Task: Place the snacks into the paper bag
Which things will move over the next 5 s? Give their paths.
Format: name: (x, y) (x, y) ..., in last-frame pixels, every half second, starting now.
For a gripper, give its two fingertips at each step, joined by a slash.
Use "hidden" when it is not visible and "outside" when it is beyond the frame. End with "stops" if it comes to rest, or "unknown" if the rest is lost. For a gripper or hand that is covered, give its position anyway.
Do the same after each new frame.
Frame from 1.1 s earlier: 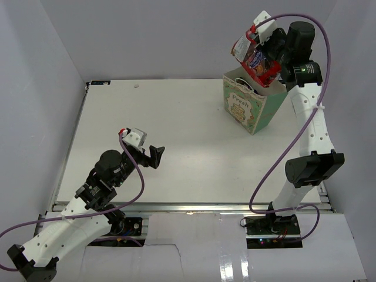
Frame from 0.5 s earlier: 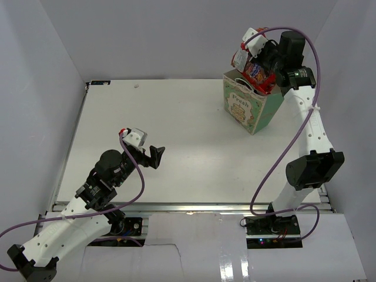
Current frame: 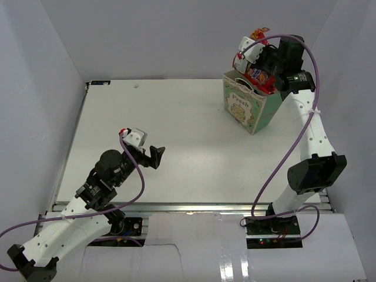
red snack bag: (257, 62) (256, 64) (255, 65) (255, 65) (254, 67) (254, 66) (261, 55) (262, 59) (264, 60) (264, 66) (264, 69)
robot's right gripper: (259, 53)/(260, 50) (257, 56)/(258, 54) (257, 56)/(258, 54) (257, 56)/(257, 53) (256, 59)/(256, 57) (257, 58)/(258, 56) (263, 48)/(264, 45) (263, 51)/(263, 48) (265, 52)/(266, 49) (264, 58)/(265, 55) (263, 61)/(263, 59)

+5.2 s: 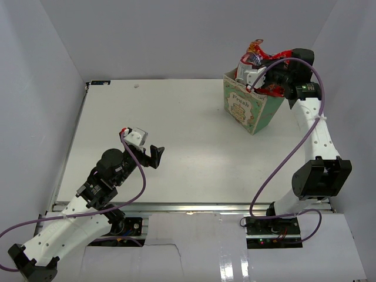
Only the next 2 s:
red snack bag: (264, 70) (261, 78) (258, 85) stops
robot's right gripper: (261, 63)/(261, 60) (256, 60)/(257, 47) (243, 72)/(257, 47) (239, 142)/(255, 133) (248, 137)/(266, 129)

